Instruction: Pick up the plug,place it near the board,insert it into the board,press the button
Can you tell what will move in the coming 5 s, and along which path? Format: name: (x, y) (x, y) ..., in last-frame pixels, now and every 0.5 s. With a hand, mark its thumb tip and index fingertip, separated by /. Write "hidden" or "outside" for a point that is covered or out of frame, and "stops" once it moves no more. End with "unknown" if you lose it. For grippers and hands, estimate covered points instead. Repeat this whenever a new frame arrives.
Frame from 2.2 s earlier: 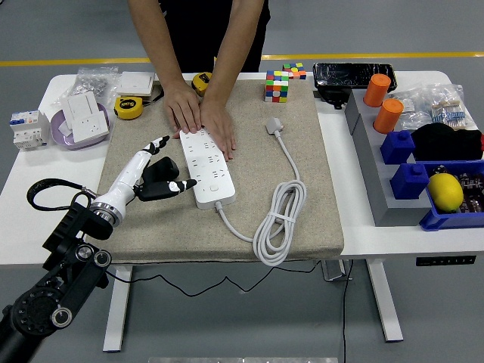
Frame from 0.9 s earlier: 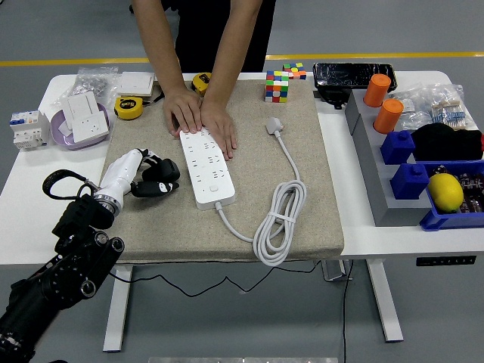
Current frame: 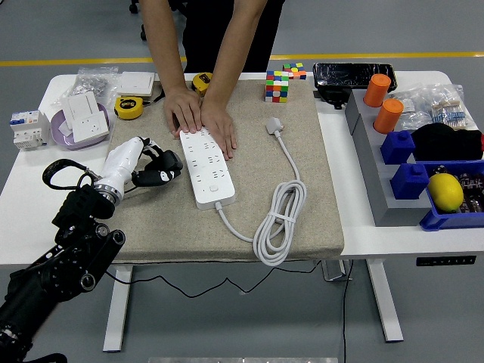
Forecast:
black power adapter plug: (164, 164) (175, 154) (179, 155) (180, 158) (179, 160) (178, 162) (178, 163) (178, 159) (175, 158) (178, 163) (178, 164)
white and black robot hand: (180, 173)/(163, 154) (190, 164)/(176, 144) (193, 165)/(181, 144) (194, 169)/(182, 147) (192, 171)/(182, 150) (190, 172)/(181, 152) (190, 173)/(181, 153) (191, 168)/(181, 147) (186, 168)/(180, 146) (187, 173)/(184, 150) (186, 175)/(183, 151)

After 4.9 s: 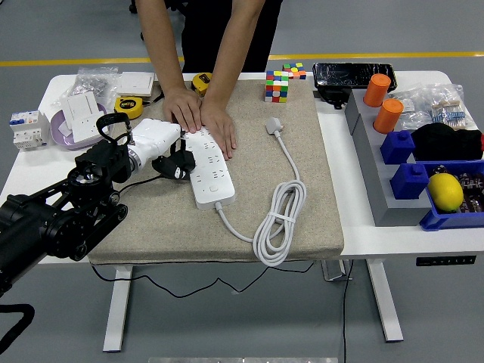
white and black robot hand: (186, 175)/(183, 151) (185, 175)/(183, 150) (183, 175)/(185, 149) (183, 173)/(187, 146) (193, 162)/(194, 126) (197, 153)/(187, 111) (171, 163)/(152, 143) (179, 174)/(160, 156) (199, 175)/(177, 158) (203, 172)/(180, 157) (213, 169)/(196, 152)

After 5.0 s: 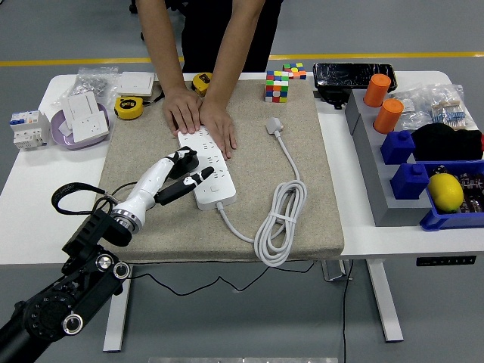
white and black robot hand: (213, 169)/(196, 152) (222, 174)/(203, 154) (225, 178)/(206, 155) (222, 177)/(203, 156) (216, 171)/(194, 143) (214, 181)/(189, 150) (221, 179)/(199, 149) (215, 175)/(191, 145) (211, 183)/(186, 151) (220, 185)/(196, 150) (239, 177)/(218, 141)

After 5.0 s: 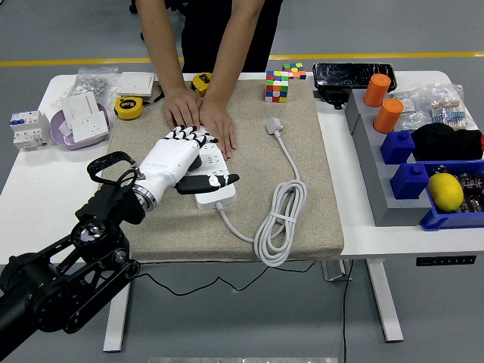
white and black robot hand: (239, 177)/(218, 141) (239, 206)/(222, 166) (212, 223)/(214, 187) (213, 219)/(217, 185) (209, 221)/(215, 188) (217, 181)/(217, 148) (196, 140)/(170, 98) (191, 155)/(162, 109) (198, 186)/(194, 150) (200, 202)/(209, 174) (206, 213)/(216, 186)

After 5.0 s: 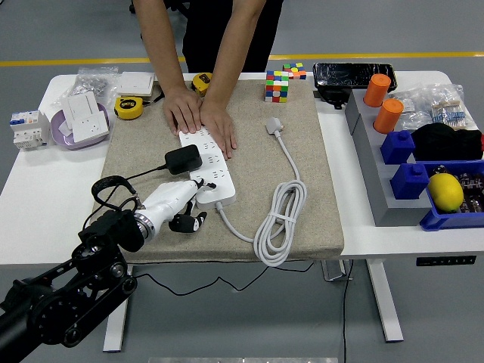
black power adapter plug: (183, 160) (183, 160) (183, 160) (183, 160) (183, 160) (183, 160) (183, 160) (183, 160) (182, 159) (180, 157) (170, 148)
white and black robot hand: (206, 213)/(216, 186) (206, 218)/(216, 188) (206, 219)/(217, 188) (213, 163)/(220, 137) (220, 99)/(215, 73) (215, 131)/(195, 97) (214, 165)/(199, 137) (200, 168)/(188, 143) (197, 169)/(184, 147) (194, 167)/(179, 145) (183, 158)/(168, 137)

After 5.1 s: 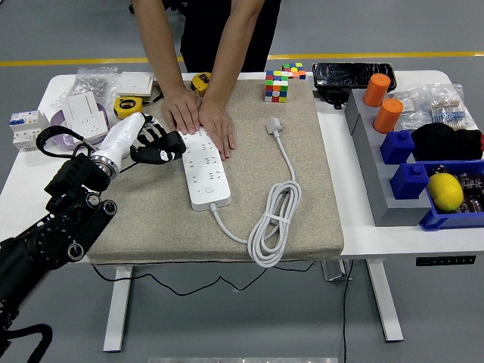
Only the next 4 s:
black power adapter plug: (168, 146) (149, 154) (154, 170) (149, 176) stops
white and black robot hand: (181, 156)/(166, 135) (163, 163)/(147, 142) (169, 178)/(153, 159) (165, 158)/(147, 144) (118, 131)/(104, 111) (47, 132)/(50, 116) (27, 131)/(44, 131) (33, 132)/(52, 132) (33, 133)/(53, 135)
human hand on the left: (200, 113)/(197, 130) (200, 113)/(198, 129) (190, 73)/(185, 77) outside outside outside outside outside outside
human hand on the right: (175, 136)/(224, 160) (175, 136)/(225, 160) (231, 5)/(232, 10) outside outside outside outside outside outside

